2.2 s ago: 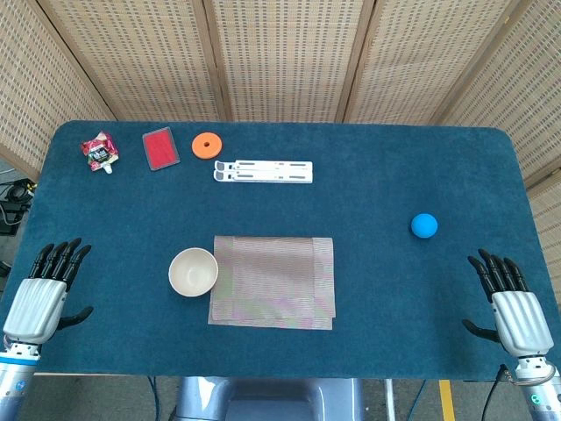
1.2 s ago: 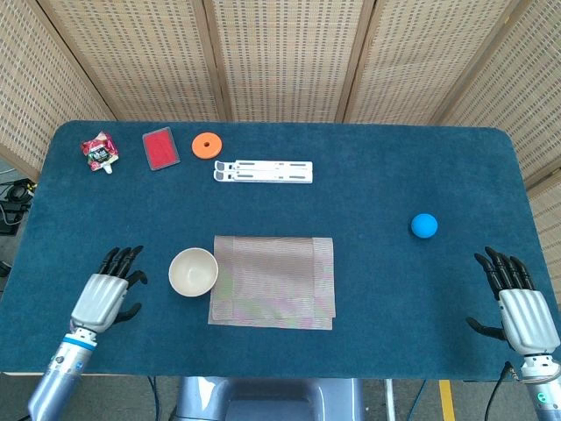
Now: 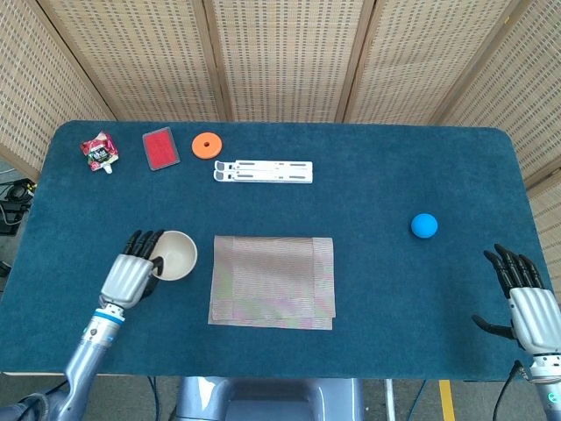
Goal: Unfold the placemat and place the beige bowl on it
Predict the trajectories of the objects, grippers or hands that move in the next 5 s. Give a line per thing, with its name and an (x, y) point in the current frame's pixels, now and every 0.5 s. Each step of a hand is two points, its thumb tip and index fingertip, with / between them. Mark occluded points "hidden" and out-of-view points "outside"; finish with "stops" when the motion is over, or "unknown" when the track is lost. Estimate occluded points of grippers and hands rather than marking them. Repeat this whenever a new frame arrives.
beige bowl: (173, 255) (108, 253) (79, 259) stops
left robot hand: (156, 279)/(160, 273) (92, 277)/(95, 271) (80, 285)/(83, 262) (133, 299)/(140, 270) (189, 319)/(205, 290) (209, 325)/(227, 294) (213, 322)/(231, 290) (218, 317)/(235, 289) (222, 311)/(235, 289) (220, 299)/(230, 282) (217, 280)/(223, 267)
right robot hand: (473, 317)/(485, 252) (471, 319)/(481, 254) (470, 319)/(481, 254) (473, 318)/(485, 252) (477, 316)/(491, 251) (479, 316)/(493, 251) stops

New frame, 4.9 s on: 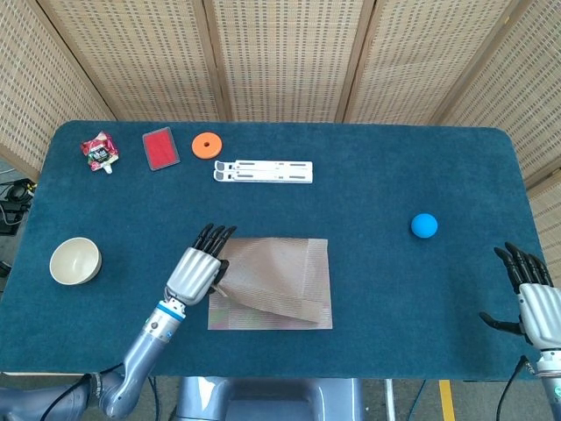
taupe woven placemat: (270, 282) (270, 275) (266, 258) (265, 245) (265, 245) (265, 245) (265, 245) (265, 245) (265, 245) (263, 243) (262, 240)
left robot hand: (216, 287)/(223, 272) (219, 254)/(223, 246) (216, 217)/(213, 206) (194, 213)/(194, 158) (126, 255)/(134, 198) (87, 298)/(84, 239) (71, 303)/(64, 242) (72, 302)/(64, 241) (74, 301)/(67, 241) stops
right robot hand: (480, 314)/(495, 249) (484, 311)/(500, 247) (488, 308)/(503, 245) (479, 311)/(490, 248) (458, 318)/(461, 255) (428, 329)/(423, 267) (343, 347)/(329, 288) (320, 338)/(308, 279) (316, 330)/(307, 274) (311, 321)/(303, 267) (305, 310)/(301, 274)

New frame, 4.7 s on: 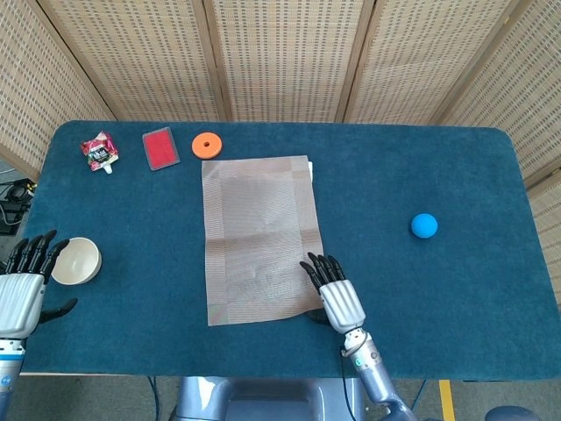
taupe woven placemat: (262, 240) (262, 240) (262, 240) (265, 241) (278, 245) (317, 258) (323, 256) (323, 256) (323, 256) (324, 256) (328, 257)
left robot hand: (76, 300)/(68, 241) (78, 302)/(72, 245) (80, 302)/(75, 246) (81, 303)/(76, 248) (83, 304)/(80, 250) (92, 305)/(92, 252) (116, 299)/(121, 249) (173, 265)/(185, 235) (208, 249)/(217, 230) (223, 251)/(233, 235) (234, 250)/(240, 245)
right robot hand: (309, 314)/(301, 263) (302, 307)/(301, 282) (302, 304)/(307, 297) (320, 300)/(322, 293) (349, 293)/(349, 286) (410, 274)/(409, 262) (435, 262)/(431, 226) (457, 278)/(467, 229) (466, 274)/(479, 225) (471, 271)/(487, 221) (473, 268)/(490, 219)

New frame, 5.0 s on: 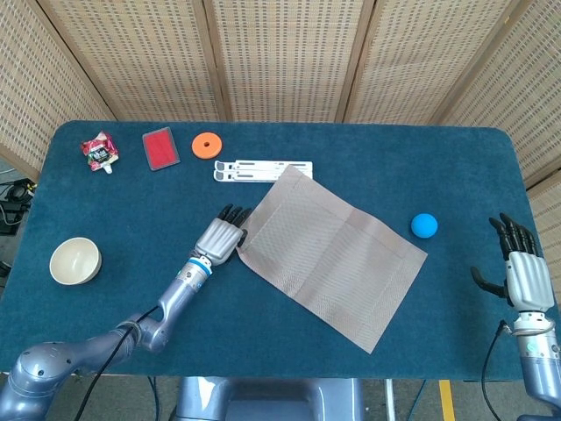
beige bowl: (75, 261) (75, 261) (75, 261) (75, 261) (75, 261) (75, 261) (75, 261) (75, 261) (82, 259) (129, 245) (213, 237)
taupe woven placemat: (329, 257) (322, 258) (310, 276) (293, 294) stops
left robot hand: (234, 250)/(240, 245) (228, 252)/(233, 246) (221, 299)/(225, 295) (206, 339)/(218, 326) (166, 346)/(193, 305) (83, 320)/(94, 280) (51, 304)/(54, 281) (61, 292)/(63, 279) (73, 285)/(77, 278) (117, 269)/(120, 263) (193, 260)/(198, 255)
right robot hand: (472, 268)/(490, 219) (472, 268)/(490, 219) (467, 271)/(484, 222) (463, 275)/(479, 225) (457, 285)/(470, 230) (443, 300)/(453, 242) (440, 303)/(448, 245) (440, 303)/(448, 245) (441, 303)/(449, 244) (444, 300)/(456, 241) (455, 293)/(471, 234)

